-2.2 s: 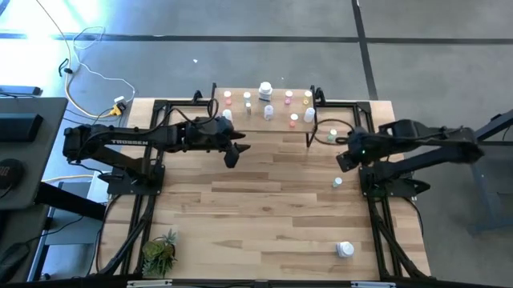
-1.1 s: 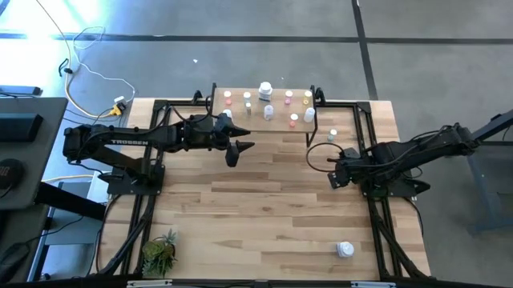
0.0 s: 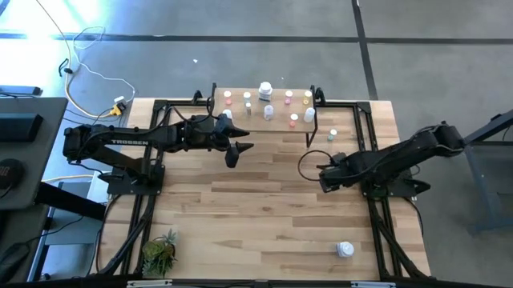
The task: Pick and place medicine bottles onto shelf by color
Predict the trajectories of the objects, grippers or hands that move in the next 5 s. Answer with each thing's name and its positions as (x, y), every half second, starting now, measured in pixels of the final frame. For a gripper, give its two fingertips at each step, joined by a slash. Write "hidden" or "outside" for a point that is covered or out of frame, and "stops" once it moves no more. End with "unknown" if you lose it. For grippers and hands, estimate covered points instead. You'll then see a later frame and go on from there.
small green bottle with white cap: hidden hidden hidden hidden hidden (301, 136) (301, 102) (300, 63) (296, 58) hidden hidden
robot's left gripper: (250, 134)/(254, 145) (250, 134)/(254, 145) (250, 134)/(254, 145) (249, 132)/(253, 143) (249, 131)/(253, 142) (249, 131)/(253, 142) (249, 131)/(253, 142) (252, 126)/(256, 138) stops
robot's right gripper: (334, 183)/(344, 180) (332, 182)/(342, 180) (335, 183)/(340, 181) (327, 183)/(332, 181) (310, 163)/(314, 160) (302, 137)/(306, 134) (303, 104)/(307, 101) (302, 67)/(306, 64) (298, 68)/(302, 65) (300, 90)/(304, 87) (302, 101)/(306, 97)

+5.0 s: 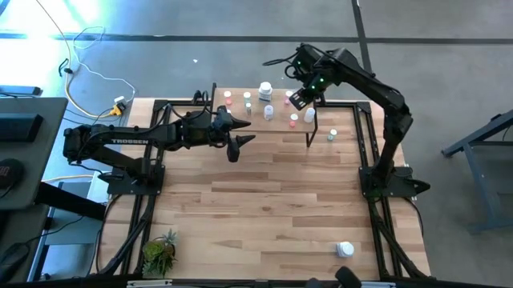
robot's left gripper: (251, 124)/(255, 136) (251, 124)/(255, 136) (251, 124)/(255, 136) (251, 124)/(255, 136) (251, 124)/(255, 136) (251, 124)/(255, 136) (250, 126)/(254, 138) (251, 134)/(255, 146) (253, 140)/(255, 153) (252, 142)/(254, 155) (245, 157)/(245, 169)
robot's right gripper: (302, 101)/(306, 97) (302, 107)/(306, 104) (298, 107)/(302, 104) (299, 109)/(303, 106) (299, 109)/(303, 106) (297, 110)/(303, 104) (294, 100)/(300, 94) (296, 106)/(301, 98) (310, 123)/(317, 116) (323, 160)/(332, 157) (325, 198)/(334, 199)

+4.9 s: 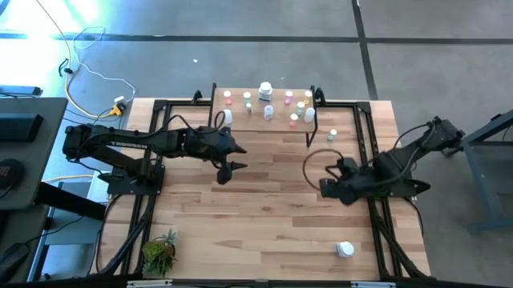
large white bottle with blue label: (345, 250) (345, 250) (345, 250) (345, 250) (345, 250) (345, 250) hidden hidden hidden (283, 216) (266, 197)
robot's left gripper: (247, 153)/(247, 165) (241, 169)/(240, 182) (239, 180)/(238, 192) (238, 179)/(240, 190) (238, 175)/(241, 185) (237, 175)/(241, 185) (237, 175)/(241, 185) (238, 175)/(241, 186) (237, 179)/(237, 190) (237, 180)/(234, 191) (238, 184)/(233, 192)
robot's right gripper: (325, 192)/(334, 192) (332, 221)/(341, 221) (344, 232)/(354, 229) (352, 240)/(359, 232) (353, 257)/(355, 241) (349, 258)/(351, 242) (345, 254)/(347, 243) (341, 254)/(343, 245) (313, 239)/(316, 230) (285, 218)/(288, 210) (270, 200)/(270, 190)

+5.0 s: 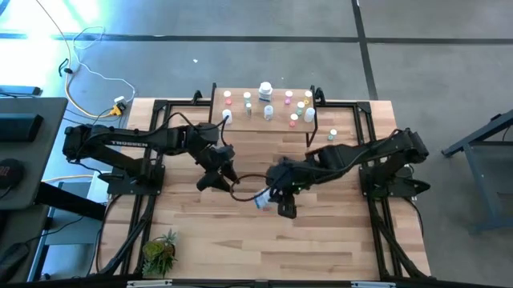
large white bottle with blue label: (266, 197) (260, 188) (253, 179) (251, 177) (250, 177) (252, 175) (251, 174) (245, 168) (234, 149) (224, 124) (221, 113)
robot's left gripper: (238, 184)/(233, 192) (249, 175)/(243, 181) (251, 174)/(245, 180) (251, 174)/(246, 180) (250, 174)/(246, 179) (250, 173)/(247, 178) (250, 173)/(246, 179) (246, 168)/(242, 175) (237, 152)/(234, 160) (217, 113)/(217, 122) (219, 116)/(221, 123)
robot's right gripper: (270, 200)/(270, 190) (262, 190)/(259, 179) (259, 179)/(256, 169) (258, 177)/(255, 167) (258, 177)/(255, 164) (258, 175)/(258, 160) (256, 172)/(258, 159) (249, 165)/(253, 153) (249, 143)/(254, 131) (250, 135)/(256, 123) (270, 109)/(278, 97)

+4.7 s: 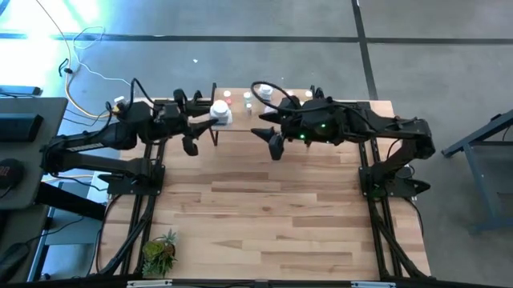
large white bottle with blue label: (220, 114) (222, 113) (236, 118) (241, 122) (241, 124) (247, 124) (252, 121) (252, 118) stops
robot's left gripper: (216, 110)/(218, 119) (218, 112)/(221, 119) (233, 118)/(237, 124) (241, 127)/(245, 132) (238, 127)/(243, 132) (244, 125)/(249, 130) (248, 121)/(254, 126) (247, 118)/(253, 123) (246, 118)/(253, 124) (245, 119)/(255, 127) (243, 122)/(253, 130)
robot's right gripper: (252, 130)/(259, 118) (286, 92)/(295, 81) (307, 69)/(317, 58) (308, 68)/(319, 58) (311, 65)/(322, 55) (313, 62)/(324, 53) (310, 68)/(321, 58) (310, 71)/(321, 61) (310, 72)/(321, 62) stops

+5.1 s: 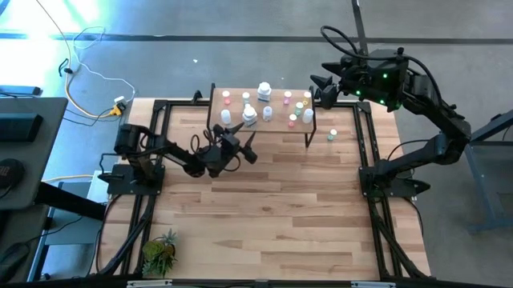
robot's left gripper: (245, 123)/(255, 132) (237, 119)/(250, 126) (210, 96)/(224, 101) (224, 103)/(232, 112) (221, 92)/(227, 100) (217, 85)/(221, 93) (210, 78)/(215, 85) stops
robot's right gripper: (311, 76)/(321, 66) (315, 84)/(325, 72) (328, 79)/(339, 66) (353, 70)/(367, 62) (353, 77)/(367, 73) (352, 97)/(366, 96) (347, 118)/(359, 119) (336, 128)/(346, 131) (331, 130)/(339, 134) (331, 125)/(340, 130) (329, 130)/(338, 133)

